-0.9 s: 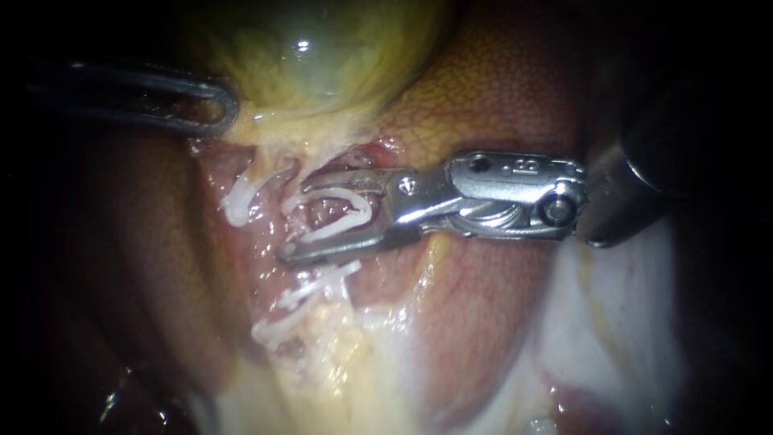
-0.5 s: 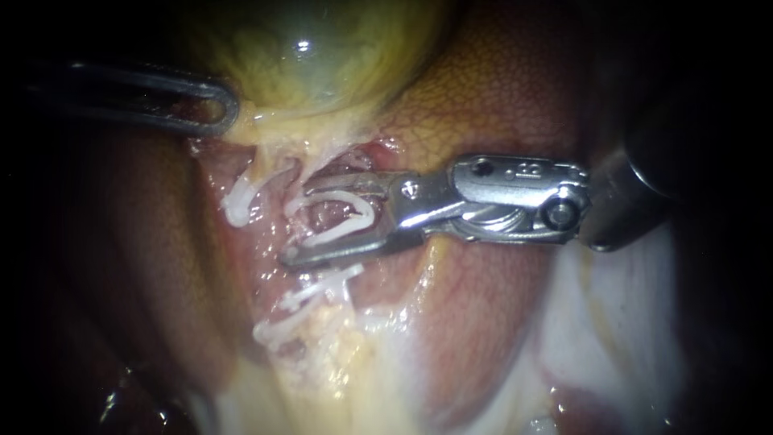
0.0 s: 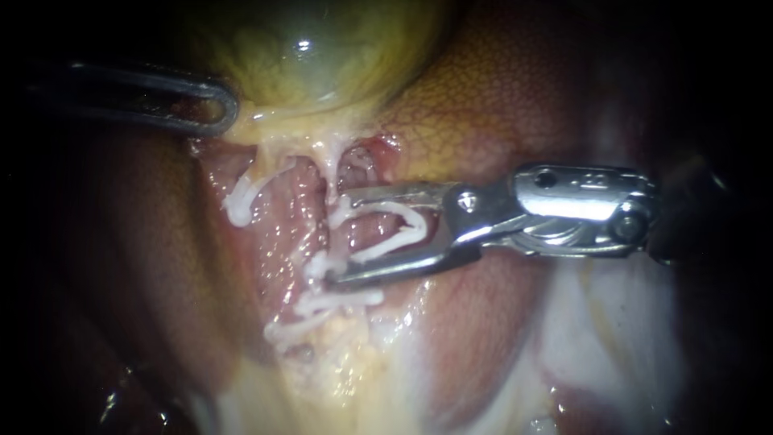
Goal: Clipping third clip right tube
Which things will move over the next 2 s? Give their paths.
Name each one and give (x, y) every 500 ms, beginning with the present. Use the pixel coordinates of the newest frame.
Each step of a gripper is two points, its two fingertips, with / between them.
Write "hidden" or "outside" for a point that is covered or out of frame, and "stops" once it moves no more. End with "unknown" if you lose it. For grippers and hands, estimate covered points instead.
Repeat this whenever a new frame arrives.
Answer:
white surgical clip: (383, 230) (420, 215) (382, 201) (351, 207) (333, 200)
right gripper: (342, 197)/(326, 280) (376, 182)/(370, 257) (339, 172)/(333, 234) (303, 181)/(305, 244) (279, 172)/(286, 236)

